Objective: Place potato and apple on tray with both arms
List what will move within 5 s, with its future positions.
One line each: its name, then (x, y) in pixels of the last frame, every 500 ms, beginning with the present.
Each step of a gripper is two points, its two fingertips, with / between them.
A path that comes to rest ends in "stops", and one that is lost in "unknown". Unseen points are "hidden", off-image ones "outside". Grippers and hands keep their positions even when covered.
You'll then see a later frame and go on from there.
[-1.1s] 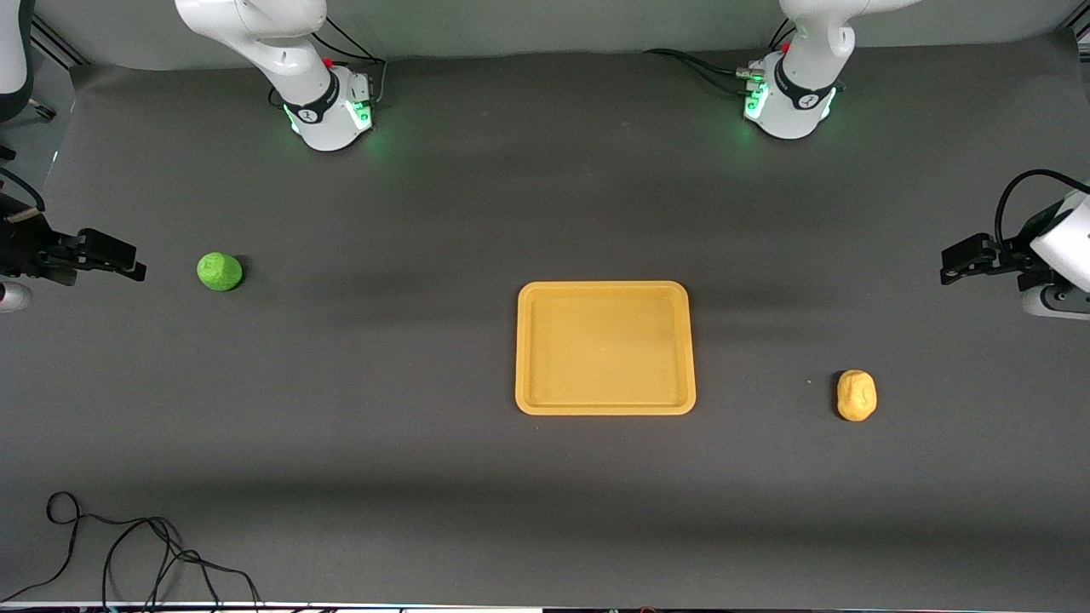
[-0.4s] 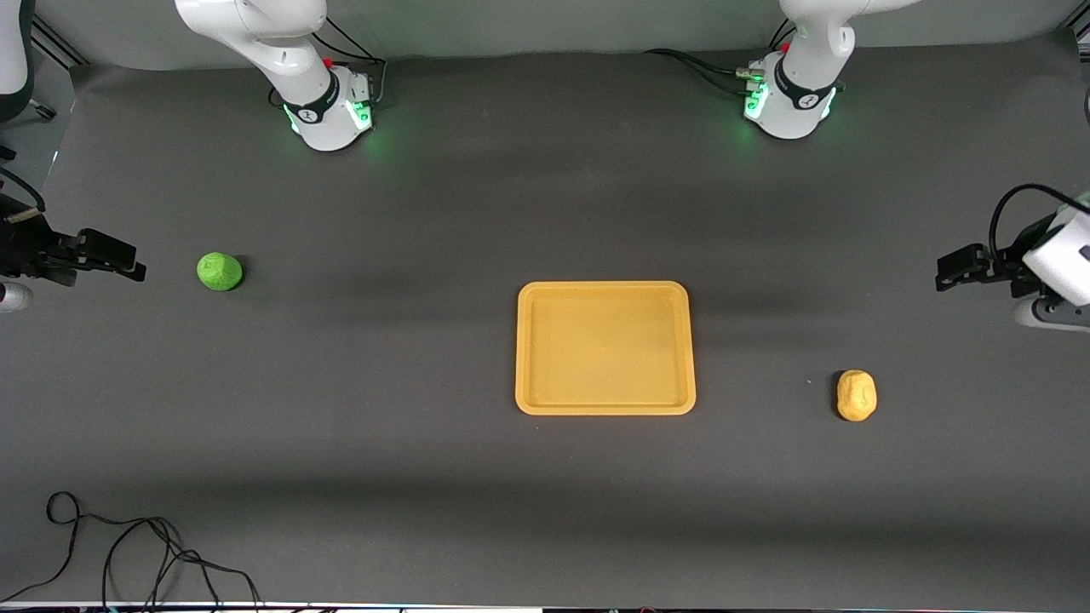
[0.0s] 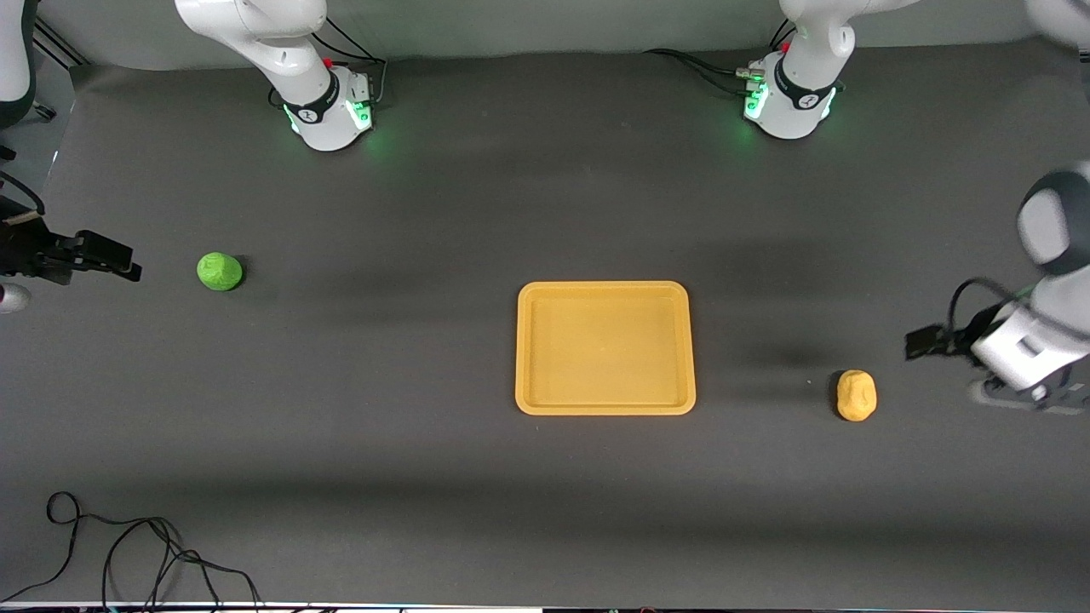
yellow potato: (857, 395) (857, 395) (834, 391) (805, 386) (743, 370) (679, 351) (669, 349) stops
green apple: (220, 271) (220, 271) (220, 271) (220, 271) (220, 271) (220, 271) (215, 276) (172, 285) (84, 298) (156, 332) (383, 329)
robot's left gripper: (910, 353)/(971, 359) (853, 370)/(902, 379) (839, 388)/(874, 397) (823, 395)/(849, 399) (728, 368)/(754, 369) (654, 344)/(679, 345) (653, 346)/(677, 346) (683, 352)/(732, 354) (840, 334)/(901, 340) (952, 266)/(1027, 278) (950, 259)/(1021, 274)
robot's right gripper: (73, 278)/(137, 275) (39, 248)/(100, 245) (33, 194)/(90, 191) (95, 219)/(145, 215) (151, 258)/(195, 257) (183, 271)/(222, 268) (201, 276)/(231, 273) (181, 300)/(208, 294) (45, 298)/(83, 288) (121, 352)/(164, 343) (380, 331)/(421, 331)

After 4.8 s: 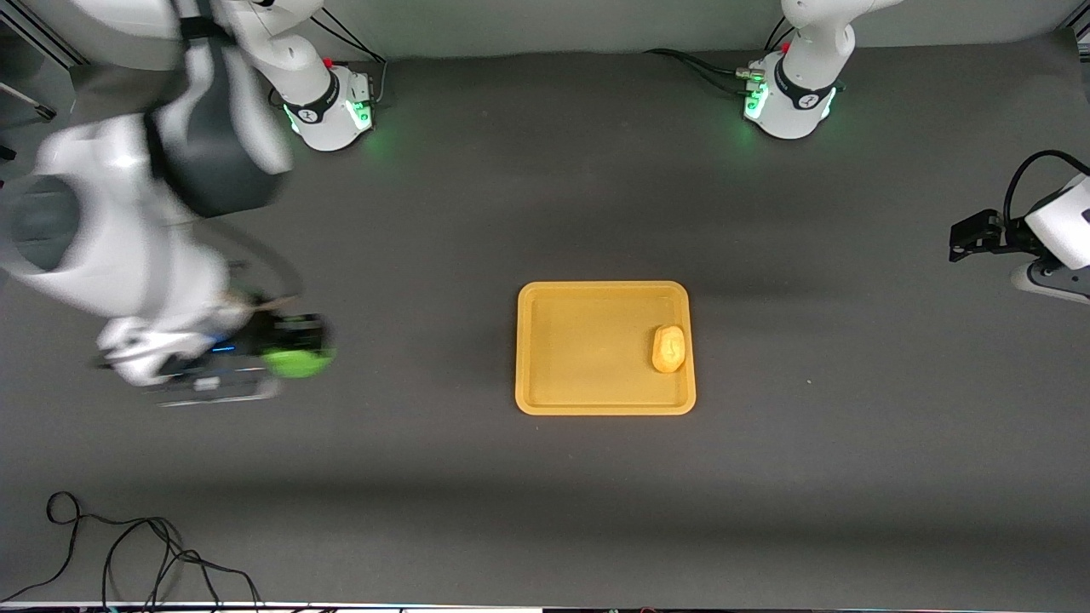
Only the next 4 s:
green apple: (298, 349) (510, 301) (543, 318) (576, 334) (594, 344) stops
robot's left gripper: (954, 256)/(1027, 270) (947, 272)/(1019, 288) (945, 297)/(1016, 315) (929, 298)/(999, 318) (923, 291)/(995, 299) (917, 266)/(989, 274) (868, 265)/(932, 277) (880, 259)/(950, 272) (913, 265)/(983, 280)
robot's right gripper: (280, 354)/(322, 350) (499, 295)/(538, 296) (570, 312)/(604, 314) (579, 339)/(609, 341) (573, 341)/(620, 345) (508, 292)/(568, 302) (313, 288)/(380, 294) (129, 277)/(190, 283) (80, 278)/(140, 279)

